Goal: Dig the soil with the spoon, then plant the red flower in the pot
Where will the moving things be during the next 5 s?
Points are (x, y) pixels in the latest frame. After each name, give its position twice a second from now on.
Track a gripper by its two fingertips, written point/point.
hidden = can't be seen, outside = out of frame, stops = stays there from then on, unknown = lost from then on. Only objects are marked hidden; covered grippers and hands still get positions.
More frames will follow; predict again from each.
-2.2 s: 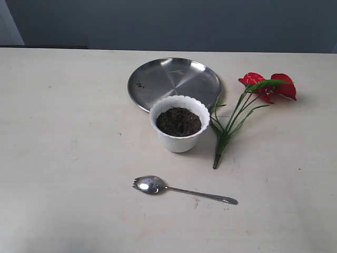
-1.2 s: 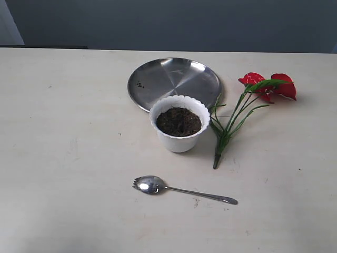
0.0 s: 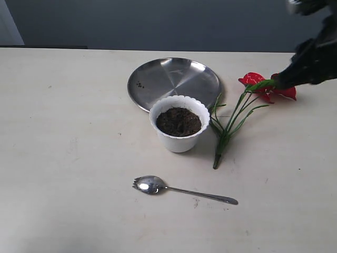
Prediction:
metal spoon: (182, 191) (182, 191) (182, 191) (182, 191) (182, 191) (185, 190) (191, 189) (200, 148) (213, 86) (214, 92) (216, 98)
robot's right gripper: (288, 67)/(311, 52) (243, 133)/(254, 110) (200, 203)/(201, 183) (181, 200)/(185, 181) (181, 196)/(188, 178) (189, 200)/(192, 190) (195, 197)/(196, 195) (198, 157)/(198, 154) (213, 89)/(212, 87) (217, 93)/(216, 91) (210, 105)/(209, 103)

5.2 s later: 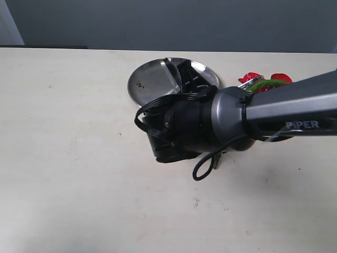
metal spoon: (217, 101) (218, 101) (220, 102) (221, 103) (217, 98) (206, 51) (186, 50) (177, 74) (176, 80) (171, 87) (170, 89)
robot's right gripper: (218, 101)/(217, 99) (222, 110)/(221, 108) (225, 99)/(224, 97) (224, 102)/(223, 100) (222, 109)/(221, 107) (204, 55)/(205, 53) (189, 43)/(190, 41) (183, 82)/(184, 81) (180, 84)/(181, 82) (175, 86)/(181, 78) (200, 61)/(211, 53)

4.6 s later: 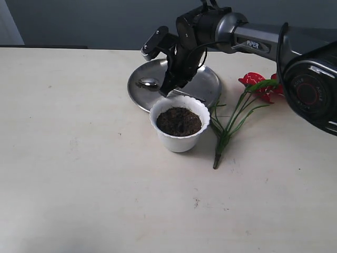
red flower with green stems: (246, 108) (246, 108) (246, 108) (247, 108) (247, 110) (247, 112) (246, 113) (226, 46) (217, 24) (200, 32) (183, 40)
robot's right gripper: (175, 87)/(182, 78) (211, 50)/(225, 43) (239, 71)/(255, 69) (228, 94)/(260, 98) (229, 102)/(254, 110) (230, 113)/(251, 118) (241, 114)/(242, 114) (226, 28)/(227, 28) (213, 7)/(214, 7) (191, 41)/(192, 41) (170, 38)/(171, 38)

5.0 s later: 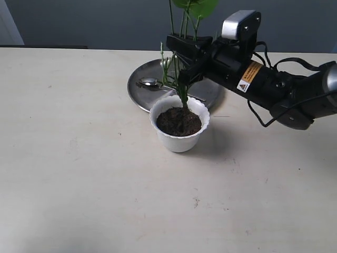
red flower with green stems: (183, 40) (175, 47) (174, 45) (165, 51) (154, 49) (180, 37) (181, 44) (182, 50) (178, 54) (177, 58) (180, 60)
robot's right gripper: (170, 38)/(171, 38) (158, 47)/(159, 46) (156, 39)/(156, 39) (149, 63)/(150, 62) (142, 63)/(142, 62) (164, 37)/(164, 37) (178, 32)/(179, 32) (173, 58)/(174, 58) (165, 66)/(166, 66) (167, 74)/(168, 74) (170, 77)/(171, 77)

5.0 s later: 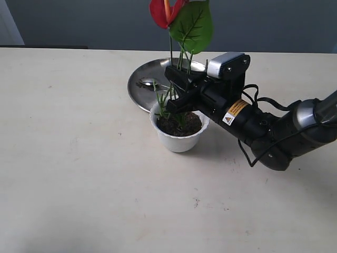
red flower with green stems: (180, 60) (181, 60) (181, 60) (186, 61) (157, 70) stops
robot's right gripper: (170, 77)/(171, 77) (171, 77)/(172, 77) (171, 78)/(171, 77) (173, 93)/(178, 91) (170, 108)/(189, 100) (190, 107)/(207, 99) (250, 90)/(254, 89) (307, 58)/(309, 57) outside outside outside

